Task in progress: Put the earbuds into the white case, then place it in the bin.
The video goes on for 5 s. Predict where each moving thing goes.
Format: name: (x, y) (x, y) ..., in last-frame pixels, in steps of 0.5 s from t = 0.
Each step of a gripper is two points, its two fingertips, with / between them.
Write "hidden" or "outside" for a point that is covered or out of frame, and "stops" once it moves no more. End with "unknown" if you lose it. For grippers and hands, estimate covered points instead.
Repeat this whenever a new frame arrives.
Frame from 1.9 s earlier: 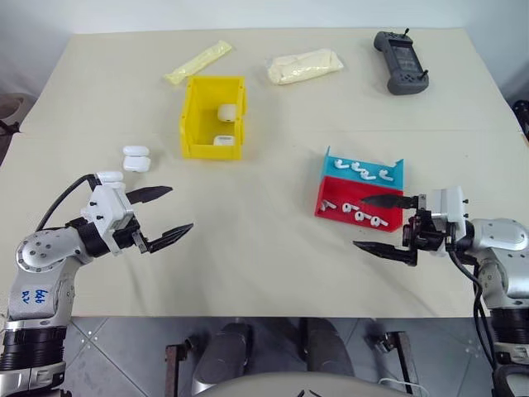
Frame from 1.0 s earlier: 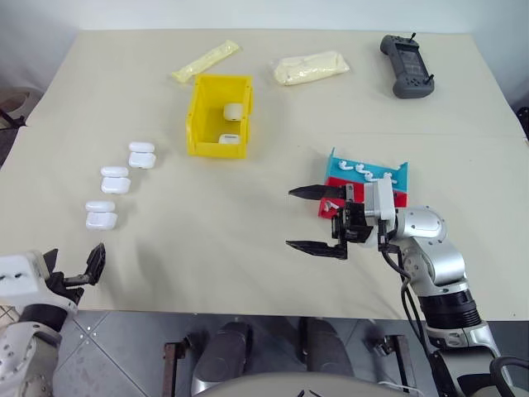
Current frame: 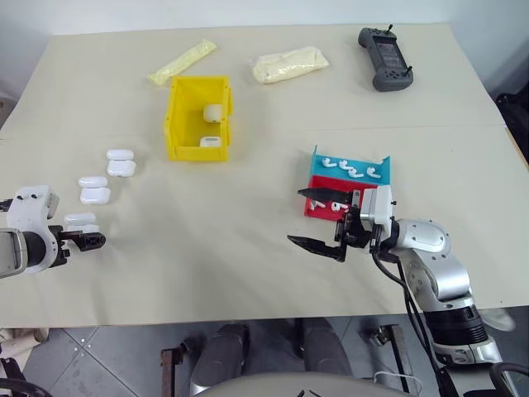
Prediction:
white earbud charging case: (81, 227) (87, 222) (96, 216) (195, 188) (281, 196) (308, 203) (306, 200) (307, 197) (309, 201) (307, 204) (300, 205)
white earbud: hidden hidden hidden (382, 223) (377, 221) (378, 222) (381, 223) (381, 223) (378, 222) (377, 223) (373, 214)
white earbud: (373, 173) (375, 174) (374, 174) (387, 178) (384, 176) (385, 175) (389, 176) hidden (384, 175) stops
left gripper: (89, 234)/(105, 240) (89, 227)/(106, 233) (87, 222)/(116, 228) (183, 186)/(213, 205) (272, 187)/(295, 220) (301, 192)/(319, 228) (300, 190)/(318, 225) (301, 187)/(320, 222) (302, 191)/(321, 227) (301, 193)/(319, 230) (294, 195)/(310, 232)
right gripper: (298, 191)/(287, 236) (298, 192)/(287, 236) (300, 197)/(289, 240) (331, 190)/(313, 229) (411, 216)/(380, 247) (416, 214)/(389, 245) (384, 207)/(369, 239) (377, 212)/(371, 232) (373, 215)/(371, 227) (372, 217)/(370, 228) (370, 207)/(366, 219)

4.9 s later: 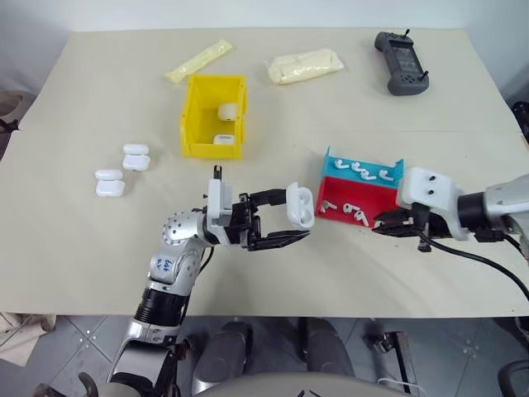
white earbud charging case: (300, 206) (300, 203) (298, 204) (298, 204) (298, 203) (297, 199) (297, 195) (290, 200) (294, 198) (299, 194) (298, 194)
white earbud: (379, 224) (350, 172) (316, 166) (308, 180) (305, 186) (303, 187) (302, 187) (294, 191) (298, 189) (303, 185) (302, 185)
left gripper: (294, 195)/(310, 232) (294, 194)/(310, 231) (292, 195)/(308, 232) (292, 195)/(308, 232) (293, 194)/(309, 230) (291, 190)/(310, 227) (290, 187)/(310, 223) (284, 192)/(302, 226) (288, 189)/(307, 223) (293, 186)/(313, 219) (291, 186)/(312, 218)
right gripper: (374, 218)/(372, 230) (350, 161)/(344, 174) (316, 153)/(309, 166) (307, 168)/(301, 181) (311, 171)/(302, 189) (324, 164)/(310, 195) (338, 156)/(319, 200) (421, 190)/(393, 224) (433, 170)/(408, 202) (404, 143)/(389, 175) (378, 154)/(373, 183)

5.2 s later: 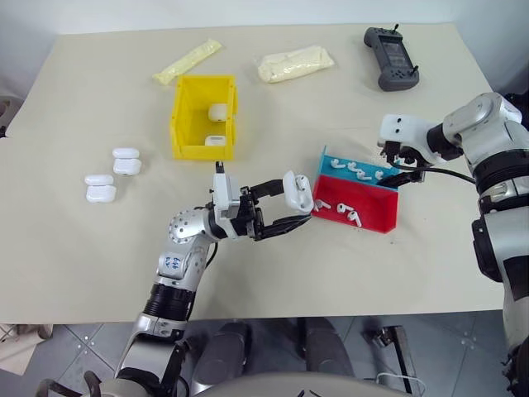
white earbud charging case: (298, 193) (297, 193) (297, 193) (300, 192) (301, 189) (300, 188) (301, 188) (300, 189) (298, 187) (293, 189) (291, 203)
white earbud: (302, 184) (301, 184) (301, 184) (303, 182) (305, 179) (304, 179) (305, 179) (304, 179) (302, 178) (298, 181) (295, 193)
white earbud: (380, 175) (380, 174) (379, 173) (382, 143) (346, 179) (327, 180) (313, 188) (308, 191) (305, 192) (299, 195) (295, 206)
left gripper: (291, 184)/(312, 216) (290, 184)/(311, 216) (290, 184)/(311, 216) (293, 184)/(313, 216) (294, 182)/(313, 213) (294, 181)/(312, 213) (295, 182)/(313, 213) (294, 182)/(313, 214) (291, 180)/(309, 211) (288, 181)/(302, 212) (288, 190)/(293, 223)
right gripper: (380, 156)/(376, 184) (378, 166)/(377, 178) (377, 168)/(377, 177) (380, 138)/(378, 148) (348, 172)/(342, 183) (329, 171)/(324, 182) (315, 179)/(310, 189) (310, 182)/(305, 196) (307, 181)/(306, 207) (324, 189)/(321, 214) (309, 201)/(307, 214)

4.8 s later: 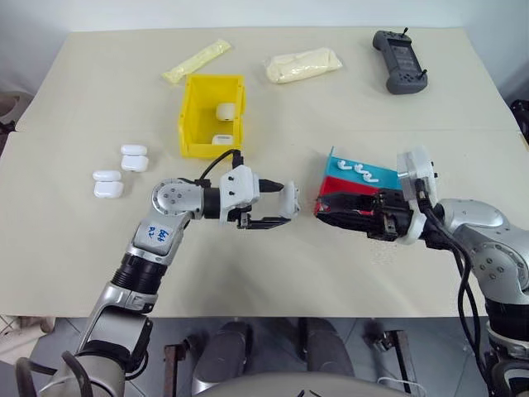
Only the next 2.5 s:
white earbud charging case: (289, 200) (295, 208) (290, 208) (243, 155) (213, 107) (213, 108)
left gripper: (285, 187)/(291, 220) (291, 195)/(295, 227) (286, 194)/(291, 225) (235, 149)/(252, 173) (202, 105)/(227, 115) (193, 85)/(228, 91)
right gripper: (317, 198)/(316, 215) (297, 204)/(295, 213) (318, 206)/(316, 212) (365, 184)/(348, 209) (380, 173)/(352, 208) (377, 174)/(347, 208)

